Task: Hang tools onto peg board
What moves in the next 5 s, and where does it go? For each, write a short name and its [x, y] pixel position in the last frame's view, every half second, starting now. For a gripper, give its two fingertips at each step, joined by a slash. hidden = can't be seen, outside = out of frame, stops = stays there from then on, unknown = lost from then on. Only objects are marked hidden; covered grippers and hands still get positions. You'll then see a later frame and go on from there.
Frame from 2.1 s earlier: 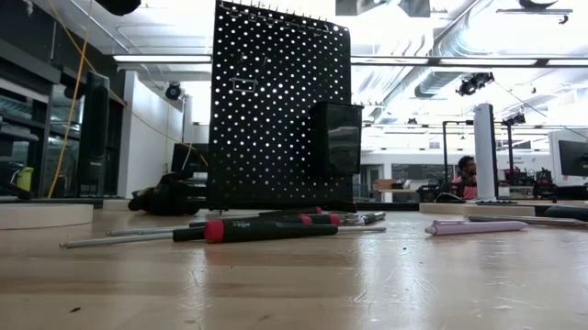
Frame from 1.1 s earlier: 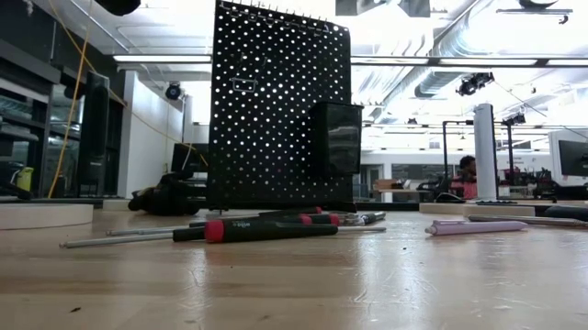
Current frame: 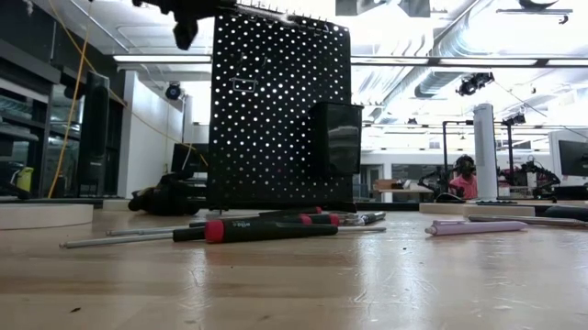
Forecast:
robot's left gripper: outside outside outside [253, 3]/outside outside outside outside outside outside outside [235, 48]/[235, 48]
robot's right gripper: outside [287, 5]/[287, 18] [282, 21]/[282, 27] [296, 30]/[296, 30] [276, 9]/[276, 9] outside outside outside outside outside outside

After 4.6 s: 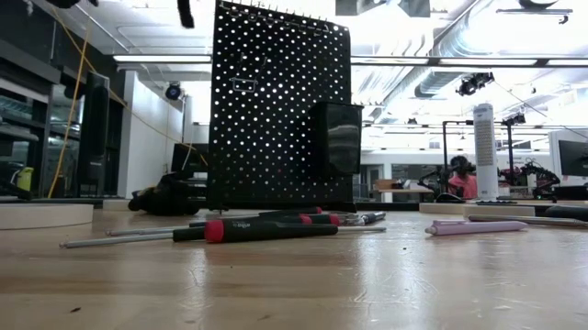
small silver combination wrench: hidden hidden [234, 71] [234, 69] [239, 70] [240, 71] [237, 69] [235, 74] [235, 87] [234, 98] [236, 100]
robot's left gripper: outside [244, 40]/[244, 40] [245, 53]/[245, 53] [245, 45]/[245, 44] [251, 64]/[251, 64] [248, 43]/[248, 43] [247, 49]/[247, 49] [245, 53]/[245, 53] [247, 72]/[248, 70] [239, 84]/[240, 82] [226, 81]/[232, 74]

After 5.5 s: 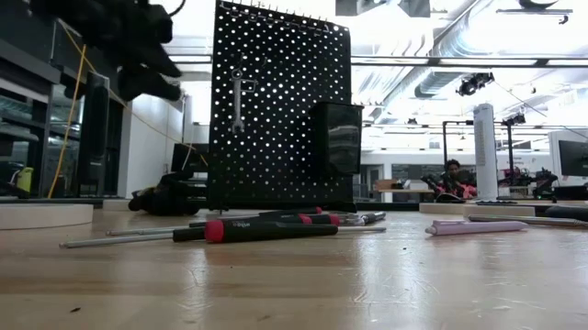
medium silver combination wrench: hidden hidden hidden hidden hidden hidden [30, 107] [123, 89] [217, 72] [239, 79] [243, 93]
robot's left gripper: [180, 82]/[182, 61] [182, 114]/[179, 97] outside outside outside outside outside outside [250, 41]/[250, 41] [249, 66]/[249, 66] [239, 84]/[241, 82]
robot's right gripper: outside [370, 45]/[370, 58] [388, 104]/[388, 116] [364, 105]/[365, 115] [359, 107]/[361, 117] [359, 105]/[361, 116] [358, 72]/[358, 86] outside/[320, 15] outside stops

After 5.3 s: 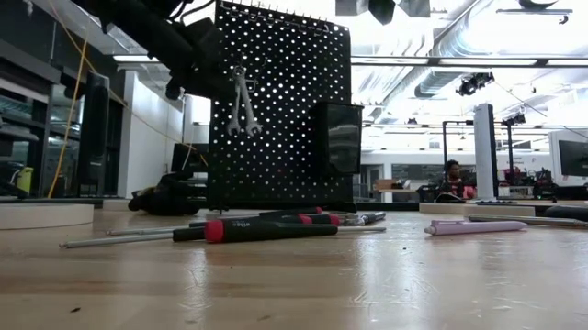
medium silver combination wrench: [246, 101] [241, 102] [234, 101] hidden hidden hidden hidden hidden hidden hidden hidden
large silver combination wrench: [326, 218] [326, 218] [326, 218] [326, 218] [326, 218] [324, 217] [320, 216] [316, 214] [315, 215] [314, 216] [309, 216]
robot's left gripper: [231, 88]/[237, 83] [196, 119]/[203, 104] [229, 138]/[234, 125] [284, 167]/[284, 166] [281, 175]/[281, 175] [281, 164]/[281, 164] [281, 164]/[281, 164] [275, 170]/[275, 170] [291, 166]/[284, 172] [293, 187]/[280, 196] [298, 216]/[297, 218]
robot's right gripper: outside outside/[353, 17] [357, 84]/[361, 102] [371, 117]/[372, 125] [347, 197]/[347, 197] [357, 203]/[357, 203] [359, 221]/[359, 221] [362, 229]/[362, 229] [364, 230]/[364, 230] [355, 226]/[355, 226] [354, 224]/[354, 224]

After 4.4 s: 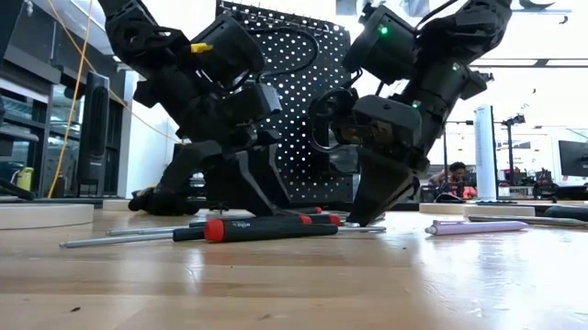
large silver combination wrench: [314, 215] [311, 216] [288, 205] [233, 160] [224, 96] [217, 58] [212, 60] [212, 62] [211, 65] [223, 74] [258, 93]
robot's left gripper: [291, 185]/[278, 195] [303, 207]/[297, 214] [273, 214]/[273, 214] [215, 132]/[215, 132] [225, 33]/[225, 33] [223, 42]/[223, 42] [209, 39]/[209, 39] [221, 49]/[221, 49] [219, 56]/[219, 56] [215, 64]/[215, 63] [212, 64]/[217, 56]
robot's right gripper: [357, 227]/[357, 227] [354, 225]/[354, 225] [352, 191]/[352, 191] [374, 119]/[374, 119] [368, 109]/[368, 109] stops

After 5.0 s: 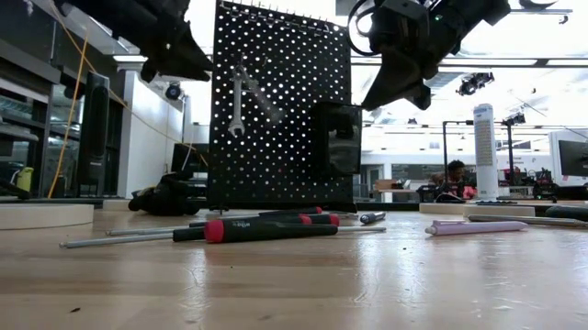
large silver combination wrench: [258, 93] [253, 99] [240, 99] [246, 98] [247, 98] [244, 99] stops
long silver wrench: [317, 215] [317, 215] [317, 215] [317, 215] [315, 215] [312, 215] [309, 215] stops
chrome ratchet wrench: [372, 218] [372, 218] [372, 218] [372, 218] [377, 218] [384, 219] [392, 219] stops
robot's left gripper: [212, 64]/[217, 56] [206, 100]/[211, 88] [237, 151]/[237, 150] [250, 130]/[250, 130] [251, 130]/[251, 130] [251, 137]/[251, 137] [265, 182]/[267, 181] [279, 168]/[279, 168] [275, 169]/[275, 169] [273, 171]/[273, 171] [278, 165]/[279, 165]
robot's right gripper: [366, 107]/[366, 107] [387, 117]/[389, 121] [374, 164]/[375, 164] [349, 197]/[349, 197] [349, 217]/[349, 217] [359, 233]/[359, 233] [369, 201]/[369, 201] [342, 203]/[342, 203] [337, 203]/[337, 203] [343, 210]/[343, 210] [346, 212]/[346, 212]

